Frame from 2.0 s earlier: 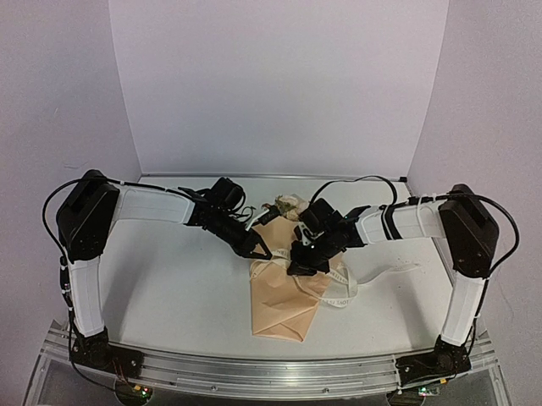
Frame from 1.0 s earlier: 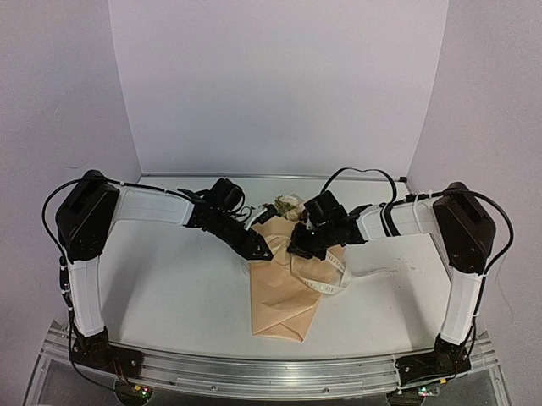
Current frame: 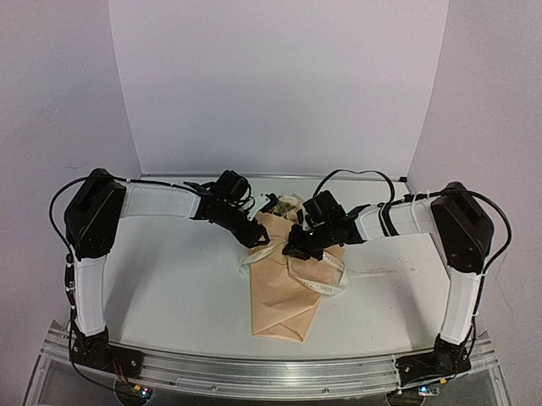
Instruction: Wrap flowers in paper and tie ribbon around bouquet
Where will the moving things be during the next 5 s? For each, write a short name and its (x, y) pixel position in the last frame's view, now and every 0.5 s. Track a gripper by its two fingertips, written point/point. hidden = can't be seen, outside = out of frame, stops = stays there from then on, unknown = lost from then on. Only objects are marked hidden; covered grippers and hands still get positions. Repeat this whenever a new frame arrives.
paper-wrapped flower bouquet: (290, 264) (290, 264) (290, 264) (290, 264) (290, 264) (290, 264) (289, 263) (287, 262) (289, 265) (279, 258) (283, 260)
cream printed ribbon: (315, 266) (315, 266) (313, 265) (303, 262) (298, 259) (292, 257) (288, 254) (285, 251) (279, 253) stops
left gripper: (269, 240)/(264, 244) (271, 244)/(263, 248) (263, 233)/(253, 243) (250, 211)/(247, 215) (236, 210)/(234, 214) (222, 209)/(220, 213) (203, 216)/(201, 219) (180, 228)/(177, 230) (166, 238)/(164, 240) (126, 244)/(125, 247) (123, 246)/(121, 248)
right gripper: (282, 250)/(284, 254) (282, 250)/(284, 254) (284, 253)/(286, 256) (309, 265)/(311, 269) (320, 268)/(322, 272) (331, 272)/(333, 275) (341, 272)/(344, 276) (351, 270)/(353, 274) (369, 264)/(372, 267) (396, 255)/(398, 259) (411, 259)/(413, 262)

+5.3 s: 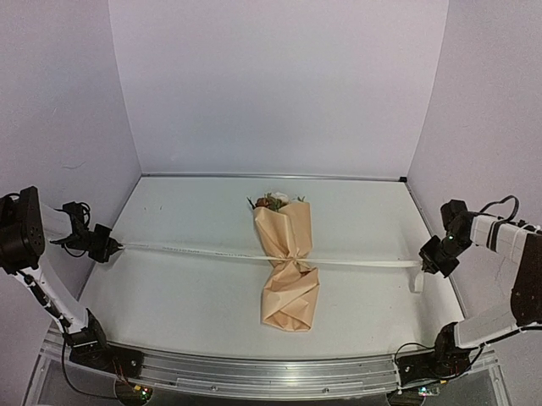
left gripper: (123, 245)/(121, 248) (121, 245)/(119, 248) (129, 234)/(117, 257) (157, 218)/(142, 243) (207, 234)/(195, 262) (242, 245)/(231, 274) (253, 253)/(246, 276) (245, 257)/(241, 263) (239, 250)/(237, 253) (234, 241)/(233, 244) (229, 232)/(228, 236)
right gripper: (422, 263)/(423, 267) (423, 266)/(424, 271) (402, 267)/(419, 277) (386, 262)/(408, 266) (356, 267)/(374, 279) (338, 286)/(360, 299) (330, 297)/(354, 307) (325, 278)/(331, 282) (325, 273)/(328, 276) (326, 270)/(329, 274) (328, 267)/(329, 272)

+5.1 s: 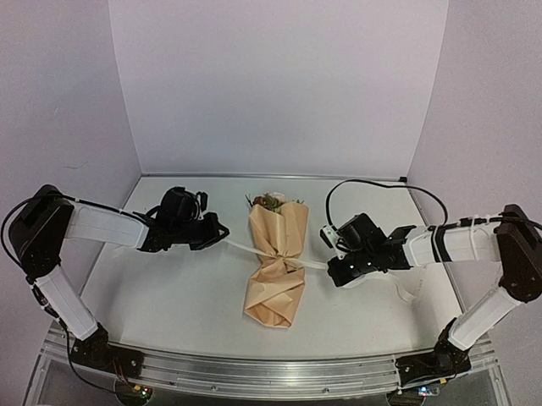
cream printed ribbon: (279, 259) (286, 262) (292, 264) (296, 265) (299, 266) (302, 268) (305, 269) (304, 266) (300, 257) (295, 254) (292, 253)
left gripper: (229, 231)/(228, 234) (260, 227)/(260, 230) (277, 230)/(276, 233) (292, 237)/(291, 240) (301, 247)/(299, 250) (309, 257)/(307, 261) (317, 267)/(314, 270) (320, 269)/(317, 273) (329, 267)/(326, 271) (333, 272)/(331, 275) (330, 274)/(327, 277)
right gripper: (328, 266)/(329, 271) (327, 278)/(331, 285) (317, 265)/(328, 275) (304, 240)/(318, 251) (324, 252)/(338, 263) (344, 264)/(358, 275) (362, 275)/(376, 284) (362, 259)/(367, 263) (343, 216)/(347, 219) (334, 202)/(337, 205) (329, 200)/(331, 204)

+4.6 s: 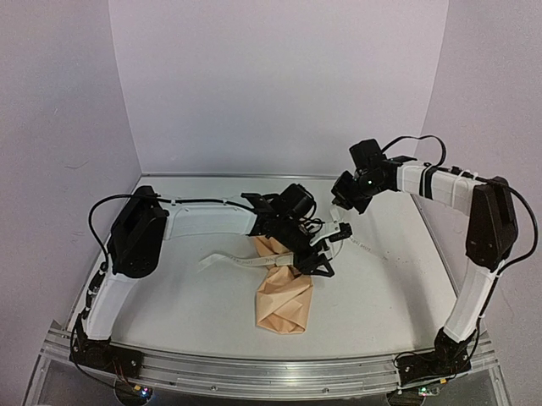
cream printed ribbon: (294, 254) (292, 253) (291, 252) (285, 249) (281, 248) (282, 247) (281, 247) (279, 250) stops
left gripper: (334, 272)/(331, 276) (329, 273)/(326, 277) (319, 261)/(316, 266) (282, 209)/(289, 227) (279, 191)/(287, 209) (286, 194)/(289, 205) (287, 202)/(285, 205) (286, 212)/(283, 215) (284, 219)/(282, 223) stops
right gripper: (333, 200)/(335, 204) (328, 201)/(331, 204) (322, 202)/(324, 205) (292, 191)/(294, 193) (285, 193)/(286, 196) (289, 196)/(292, 200) (297, 207)/(304, 212) (305, 222)/(315, 229) (309, 236)/(323, 243) (306, 245)/(320, 251) (303, 254)/(317, 258)

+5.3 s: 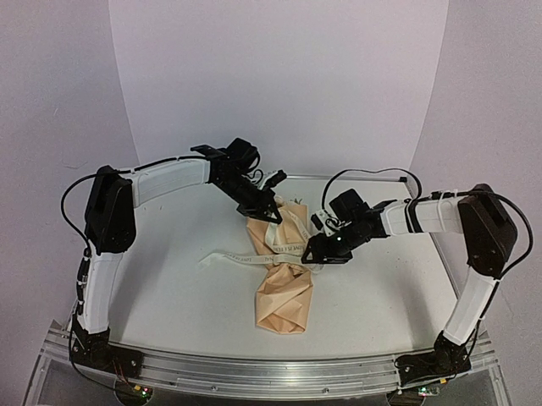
left gripper: (282, 220)/(279, 223) (281, 220)/(279, 223) (280, 219)/(278, 222) (279, 220)/(276, 223) (277, 219)/(274, 222) (276, 219)/(274, 222) (276, 218)/(274, 222) (276, 219)/(274, 222) (276, 219)/(274, 223) (271, 224)/(268, 228) (274, 220)/(271, 223)
right gripper: (302, 260)/(315, 263) (300, 258)/(312, 261) (299, 255)/(309, 260) (299, 261)/(307, 265) (299, 266)/(307, 269) (301, 263)/(307, 266) (302, 261)/(305, 265) (302, 261)/(305, 264) (307, 256)/(309, 260) (316, 253)/(318, 256) (316, 250)/(319, 253)

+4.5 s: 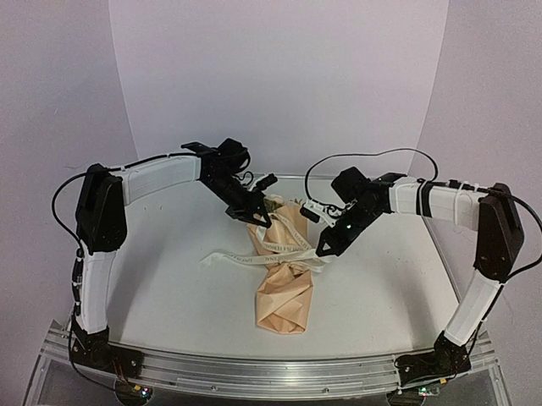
cream printed ribbon: (276, 250) (276, 248) (278, 248) (281, 248) (283, 248) (286, 248) (287, 250) (288, 251) (289, 253) (288, 256) (288, 259)
left gripper: (271, 224)/(268, 228) (274, 220)/(271, 223) (296, 216)/(293, 220) (306, 205)/(303, 209) (315, 194)/(313, 198) (325, 183)/(324, 187) (329, 191)/(327, 195) (333, 200)/(331, 204) (333, 211)/(332, 214) (319, 233)/(317, 236) (304, 255)/(302, 258)
right gripper: (316, 253)/(318, 256) (316, 250)/(319, 253) (312, 249)/(315, 252) (311, 248)/(314, 252) (310, 248)/(313, 252) (309, 248)/(313, 251) (308, 248)/(311, 251) (307, 248)/(310, 251) (306, 248)/(309, 251) (310, 248)/(312, 252) (313, 249)/(315, 252)

